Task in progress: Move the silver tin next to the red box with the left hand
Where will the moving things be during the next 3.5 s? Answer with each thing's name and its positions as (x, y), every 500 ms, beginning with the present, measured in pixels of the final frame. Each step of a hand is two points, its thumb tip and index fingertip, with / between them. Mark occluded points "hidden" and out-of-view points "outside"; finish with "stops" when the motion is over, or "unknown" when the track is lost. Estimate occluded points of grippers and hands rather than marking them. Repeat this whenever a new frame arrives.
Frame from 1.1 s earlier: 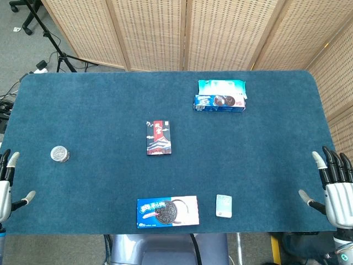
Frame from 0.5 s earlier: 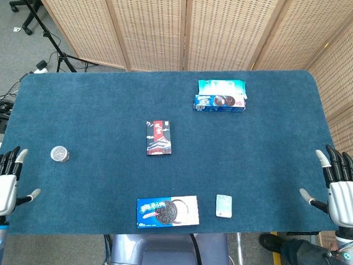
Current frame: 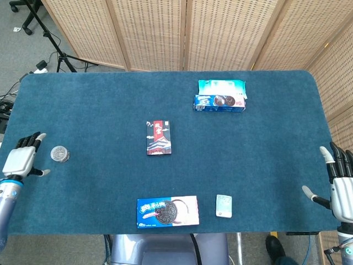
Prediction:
round silver tin: (60, 154) (60, 154) (63, 147) (92, 134) (119, 132) (136, 136) stops
left robot hand: (49, 171)/(45, 134) (60, 166)/(60, 135) (69, 153)/(70, 140) (99, 141)/(99, 129) (124, 140)/(125, 126) (141, 144)/(142, 130) (136, 145)/(138, 109) (85, 149)/(77, 108)
right robot hand: (303, 187)/(322, 147) (302, 186)/(318, 147) (301, 186)/(317, 146) (303, 184)/(322, 144) (306, 182)/(326, 142) (308, 181)/(328, 141) (308, 182)/(329, 142) (306, 183)/(325, 144)

